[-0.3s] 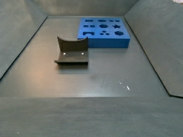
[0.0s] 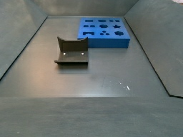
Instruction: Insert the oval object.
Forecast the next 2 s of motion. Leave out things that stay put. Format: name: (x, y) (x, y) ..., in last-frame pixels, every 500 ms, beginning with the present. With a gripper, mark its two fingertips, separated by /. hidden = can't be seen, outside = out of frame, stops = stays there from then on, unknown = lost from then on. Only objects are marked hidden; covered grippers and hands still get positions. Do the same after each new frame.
light blue oval peg: hidden (104, 1) (102, 9) (103, 14) (104, 17)
robot gripper: outside outside (96, 8)/(107, 8) (98, 11)/(108, 11) (99, 13)/(109, 13)

